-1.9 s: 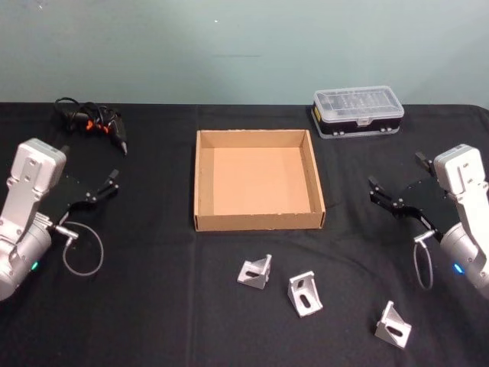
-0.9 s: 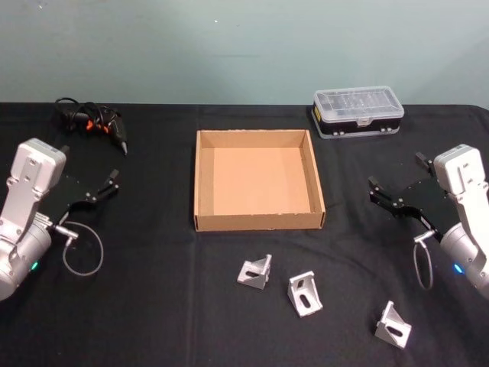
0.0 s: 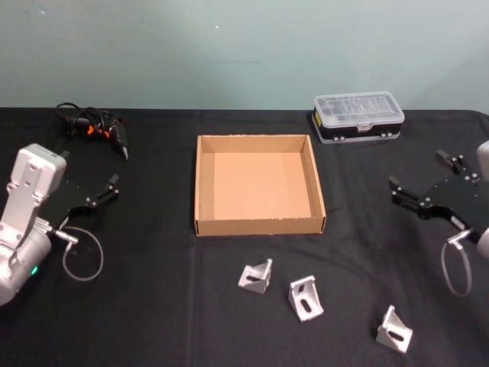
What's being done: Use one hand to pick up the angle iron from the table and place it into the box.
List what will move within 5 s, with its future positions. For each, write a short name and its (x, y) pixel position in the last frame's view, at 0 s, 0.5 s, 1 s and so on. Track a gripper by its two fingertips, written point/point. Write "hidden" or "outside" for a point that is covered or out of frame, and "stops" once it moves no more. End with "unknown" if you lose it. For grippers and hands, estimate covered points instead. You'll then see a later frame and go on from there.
silver angle iron: (393, 328) (393, 328) (393, 328) (393, 328) (393, 328) (393, 328) (393, 328) (393, 328) (393, 328) (393, 321) (389, 301)
robot's right gripper: (394, 178)/(439, 152) (397, 211)/(432, 180) (404, 263)/(431, 228) (404, 316)/(426, 274) (403, 337)/(420, 291) (393, 348)/(408, 301) (388, 349)/(401, 302) (381, 347)/(395, 300) (376, 345)/(389, 300) (377, 333)/(384, 307) (377, 314)/(385, 293)

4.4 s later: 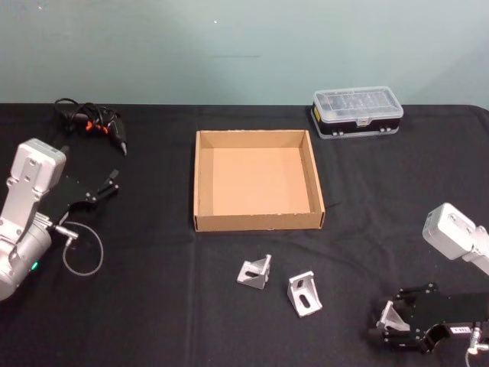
silver angle iron: (393, 323) (392, 315) (376, 245) (335, 206) (308, 185) (294, 184) (291, 188) (292, 192) stops
robot's right gripper: (376, 336)/(385, 306) (378, 323)/(384, 302) (358, 251)/(369, 231) (311, 206)/(323, 186) (294, 189)/(305, 172) (281, 186)/(291, 169) (278, 189)/(289, 173) (279, 193)/(298, 165) (288, 183)/(316, 150) (302, 182)/(331, 148) (316, 232)/(333, 185)

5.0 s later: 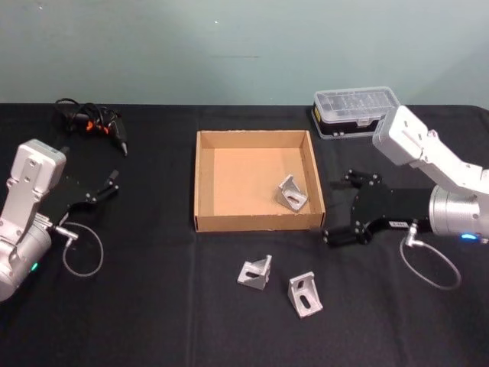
silver angle iron: (305, 296) (305, 296) (305, 296) (305, 296) (305, 296) (305, 296) (305, 296) (305, 297) (298, 285) (283, 244) (268, 193)
robot's right gripper: (316, 232)/(333, 185) (330, 268)/(325, 214) (328, 292)/(312, 240) (321, 306)/(302, 256) (314, 310)/(295, 262) (310, 310)/(292, 264) (305, 298)/(295, 273) (302, 288)/(300, 282) (298, 282)/(296, 277) (289, 219)/(290, 213) (276, 172)/(277, 167)

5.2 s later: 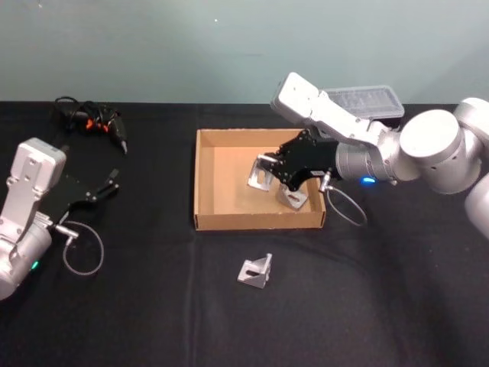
silver angle iron: (262, 173) (251, 180) (249, 192) stops
robot's right gripper: (267, 166)/(268, 161) (255, 173)/(257, 169) (253, 182)/(256, 175) (250, 180)/(263, 155) (257, 165)/(284, 128) (284, 164)/(317, 130) (299, 215)/(327, 177) (290, 274)/(314, 233) (284, 287)/(308, 246) (270, 293)/(291, 250) (261, 291)/(281, 249)

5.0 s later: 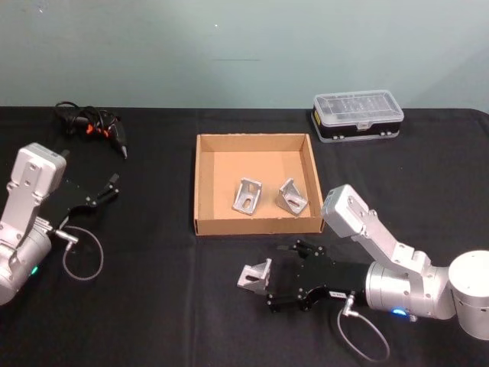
silver angle iron: (255, 275) (255, 275) (255, 274) (256, 269) (266, 224) (277, 170) (278, 145) (273, 148) (271, 155) (270, 162) (270, 167)
robot's right gripper: (261, 291)/(281, 249) (254, 290)/(274, 248) (253, 286)/(269, 254) (257, 282)/(266, 262) (263, 241)/(275, 222) (284, 160)/(301, 147) (274, 146)/(291, 135) (267, 149)/(283, 138) (265, 157)/(281, 146) (265, 163)/(280, 152) (260, 168)/(287, 148)

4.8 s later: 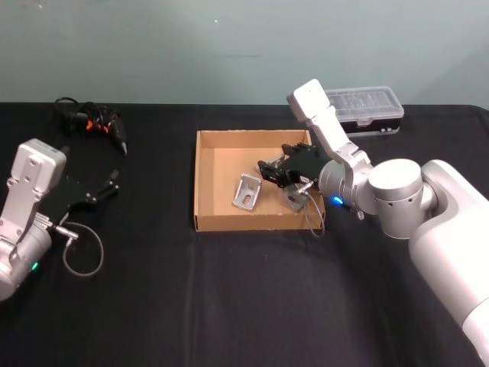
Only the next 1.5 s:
robot's right gripper: (262, 167)/(284, 151) (261, 162)/(294, 138) (275, 147)/(311, 123) (300, 146)/(341, 119)

